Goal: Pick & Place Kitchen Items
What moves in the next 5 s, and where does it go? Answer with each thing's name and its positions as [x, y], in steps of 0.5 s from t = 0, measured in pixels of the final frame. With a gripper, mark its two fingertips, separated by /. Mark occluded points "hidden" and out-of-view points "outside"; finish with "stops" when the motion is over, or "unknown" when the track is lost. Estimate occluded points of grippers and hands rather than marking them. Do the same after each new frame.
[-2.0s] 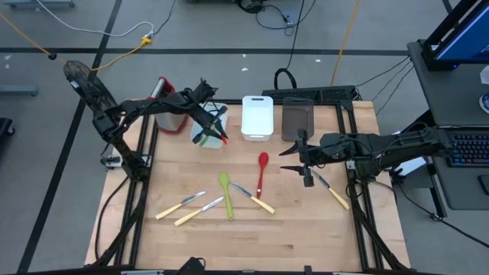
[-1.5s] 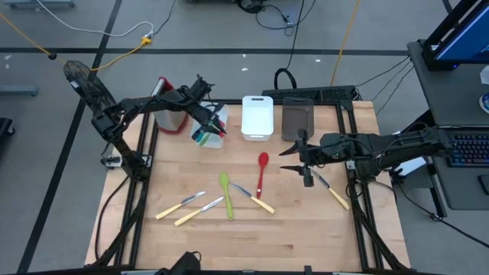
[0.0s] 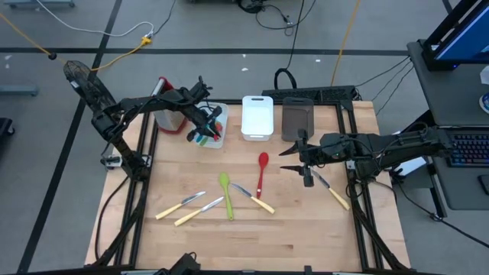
robot's left gripper: [219, 139]/[220, 137] [219, 140]/[220, 139] [218, 136]/[219, 135] [219, 139]/[220, 138] [219, 138]/[220, 137] [217, 140]/[224, 137] [213, 128]/[224, 121] [209, 118]/[217, 111] [204, 132]/[211, 136] [203, 141]/[208, 148] [194, 153]/[194, 162]
robot's right gripper: [280, 167]/[279, 156] [280, 167]/[279, 156] [280, 167]/[279, 156] [280, 167]/[279, 156] [280, 167]/[279, 156] [280, 167]/[279, 156] [280, 167]/[279, 156] [280, 167]/[279, 156] [285, 166]/[285, 156] [285, 170]/[286, 160] [276, 174]/[278, 166]

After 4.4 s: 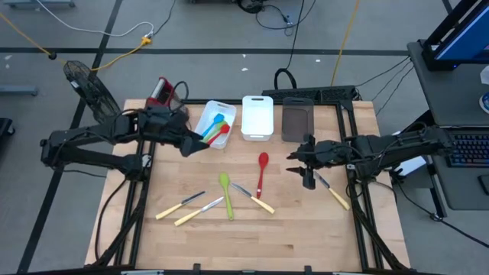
robot's left gripper: [204, 138]/[210, 146] [196, 152]/[197, 161] [183, 151]/[181, 161] [175, 150]/[171, 162] [171, 150]/[167, 162] stops
robot's right gripper: [286, 169]/[287, 159] [277, 174]/[279, 165] [279, 171]/[281, 164] [268, 168]/[271, 161] [257, 173]/[261, 166] [254, 178]/[260, 172] [257, 177]/[264, 172] [257, 175]/[265, 172] [258, 176]/[265, 174] [255, 179]/[262, 178] [266, 179]/[270, 178]

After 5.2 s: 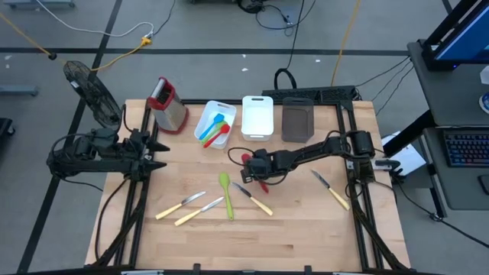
robot's right gripper: [271, 178]/[273, 178] [275, 178]/[275, 178] [273, 176]/[274, 176] [270, 174]/[276, 171] [265, 184]/[274, 179] [262, 186]/[270, 181] [257, 187]/[263, 181] [264, 190]/[270, 182] [267, 189]/[274, 182] stops

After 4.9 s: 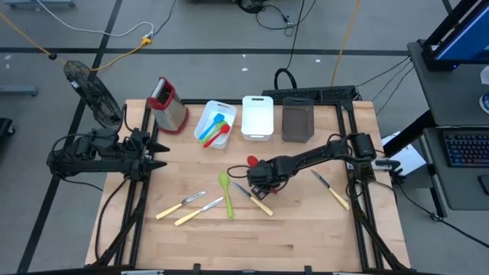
red spoon: [262, 173] [262, 173] [262, 173] [262, 174] [263, 174] [247, 173] [262, 142] [277, 131] [293, 119] [300, 117] [302, 118]
robot's left gripper: [171, 150]/[167, 164] [171, 150]/[167, 164] [171, 150]/[167, 164] [171, 150]/[167, 164] [171, 150]/[167, 164] [171, 150]/[167, 164] [171, 150]/[167, 164] [171, 144]/[168, 156] [169, 136]/[167, 148] stops
robot's right gripper: [267, 187]/[274, 181] [282, 188]/[284, 186] [280, 187]/[282, 186] [275, 186]/[277, 184] [271, 186]/[272, 185] [256, 186]/[257, 185] [263, 157]/[263, 157] [293, 128]/[291, 129] [290, 122]/[289, 124] [296, 120]/[295, 122] [298, 122]/[297, 124]

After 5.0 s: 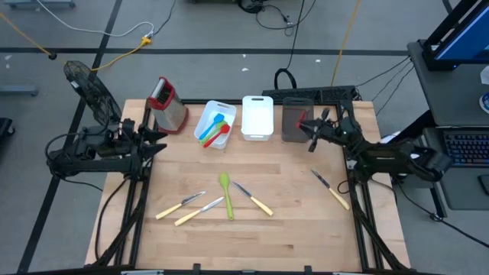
red spoon: [302, 118] [304, 125] [305, 126] [302, 127] [295, 131] stops
robot's left gripper: [169, 134]/[168, 145] [169, 134]/[168, 145] [169, 135]/[168, 146] [169, 137]/[167, 148] [170, 137]/[167, 149] [169, 136]/[168, 149] [170, 141]/[167, 155] [171, 145]/[167, 159] [171, 149]/[168, 163] stops
robot's right gripper: [298, 122]/[297, 124] [298, 120]/[296, 126] [301, 113]/[296, 121] [298, 116]/[294, 124] [294, 125]/[290, 132] [293, 141]/[288, 143] [279, 155]/[274, 153] [259, 174]/[256, 168] [232, 192]/[234, 186] [232, 197]/[235, 192] [230, 196]/[232, 191]

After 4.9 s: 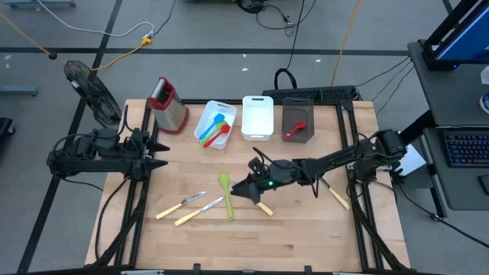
robot's left gripper: [171, 150]/[168, 163] [171, 154]/[166, 169] [170, 160]/[163, 176] [170, 160]/[163, 176] [170, 160]/[163, 176] [170, 160]/[163, 176] [170, 160]/[163, 176] [170, 160]/[163, 176] [170, 160]/[163, 176] [170, 160]/[163, 176] [172, 155]/[163, 171]
robot's right gripper: [231, 194]/[233, 190] [232, 193]/[237, 186] [225, 198]/[232, 193] [229, 206]/[237, 203] [220, 203]/[227, 201] [216, 212]/[223, 209] [220, 214]/[227, 210] [224, 210]/[231, 207] [225, 208]/[231, 206] [228, 208]/[234, 206] [222, 199]/[226, 197]

